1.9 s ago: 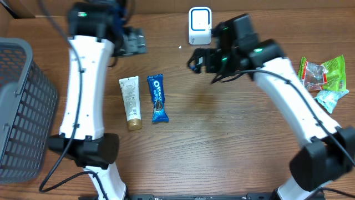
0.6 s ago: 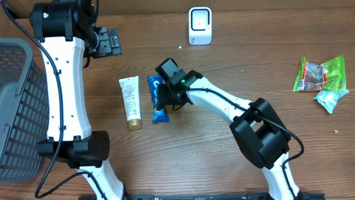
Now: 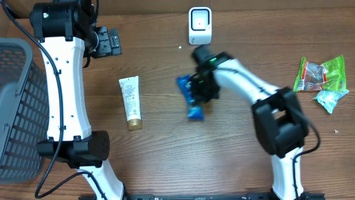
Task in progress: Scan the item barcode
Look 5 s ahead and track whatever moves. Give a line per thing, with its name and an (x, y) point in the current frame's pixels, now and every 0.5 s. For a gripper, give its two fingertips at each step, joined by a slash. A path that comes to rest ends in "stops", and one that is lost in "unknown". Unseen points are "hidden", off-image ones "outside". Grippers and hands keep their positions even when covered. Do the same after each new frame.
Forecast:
blue Oreo packet: (191, 97) (219, 86) (219, 86) (225, 85) (227, 90) (218, 90) (218, 89) (225, 89) (218, 89) (210, 88) (211, 90)
robot's right gripper: (197, 99)/(197, 99) (220, 70)/(232, 70) (208, 82)/(222, 77) (212, 85)/(225, 80) (229, 84)/(230, 84) (210, 76)/(210, 76) (232, 75)/(244, 79) (244, 89)/(244, 89) (203, 112)/(203, 112) (203, 73)/(218, 67) (216, 74)/(221, 72)

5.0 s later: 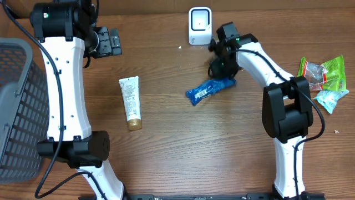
blue Oreo packet: (211, 90) (211, 104) (210, 106) (210, 106) (210, 107) (212, 86) (213, 60) (215, 34) hidden (211, 13) (212, 12)
robot's right gripper: (216, 74)/(221, 72) (221, 105)/(227, 105) (211, 93)/(223, 88) (204, 98)/(212, 94) (207, 104)/(210, 102) (207, 101)/(208, 101) (203, 60)/(203, 60) (212, 33)/(212, 33) (217, 13)/(217, 13) (211, 4)/(212, 4) (213, 8)/(213, 8)

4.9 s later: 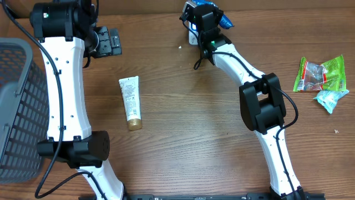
blue Oreo packet: (212, 12) (212, 13) (212, 14) (213, 17) (214, 25) (214, 39) (214, 52) (285, 66) (286, 82) stops
robot's right gripper: (213, 8)/(213, 8) (212, 8)/(212, 8) (213, 0)/(213, 0) (217, 10)/(217, 10) (215, 18)/(215, 18) (200, 23)/(200, 23) (196, 49)/(196, 49) (281, 62)/(281, 62) (276, 53)/(290, 59) (179, 51)/(198, 52) (126, 98)/(145, 91)

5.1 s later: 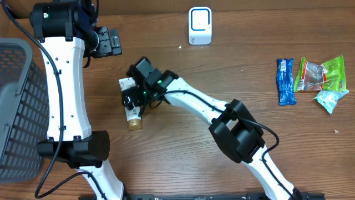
white tube with gold cap: (131, 103) (135, 101) (171, 91) (185, 84) (189, 79) (189, 71) (190, 67) (185, 81) (185, 88) (185, 87) (187, 86)
robot's right gripper: (124, 103)/(143, 96) (134, 106)/(147, 102) (171, 96)/(179, 96) (191, 78)/(205, 82) (185, 89)/(191, 91) (188, 88)/(189, 88) (194, 77)/(195, 76) (188, 90)/(189, 89) (182, 95)/(187, 91) (177, 88)/(190, 88) (198, 92)/(211, 91)

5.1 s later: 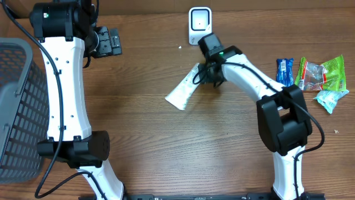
white tube with gold cap: (187, 86) (191, 83) (189, 82) (187, 83) (185, 78) (195, 69) (210, 81) (219, 89) (225, 90) (224, 89) (224, 77)
robot's right gripper: (203, 78)/(215, 76) (191, 76)/(209, 79) (189, 84)/(198, 88) (189, 84)/(190, 85) (188, 79)/(188, 79) (201, 67)/(201, 67) (214, 79)/(214, 79) (208, 92)/(223, 88) (223, 80)/(237, 79) (221, 84)/(223, 85) (225, 69)/(226, 69)

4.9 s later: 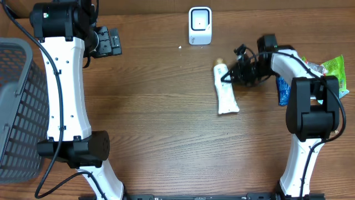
blue Oreo packet: (284, 82) (285, 82) (286, 82) (286, 82) (286, 82) (286, 82) (285, 81) (280, 81) (276, 80) stops
white tube with gold cap: (225, 87) (221, 36) (218, 18) (216, 14) (214, 19) (224, 49) (283, 79) (292, 83) (300, 87) hidden (300, 87)
green snack bag: (321, 75) (321, 75) (321, 75) (321, 75) (321, 75) (321, 75) (322, 75) (325, 73) (327, 71) stops
robot's right gripper: (223, 79)/(223, 79) (214, 25)/(215, 24) (214, 13)/(215, 13) (212, 14)/(213, 13) (209, 14)/(210, 13) (208, 42)/(208, 41) (297, 75)/(298, 75) (290, 73)/(320, 72) (235, 51)/(272, 39) (231, 50)/(270, 39) (277, 48)/(314, 50)

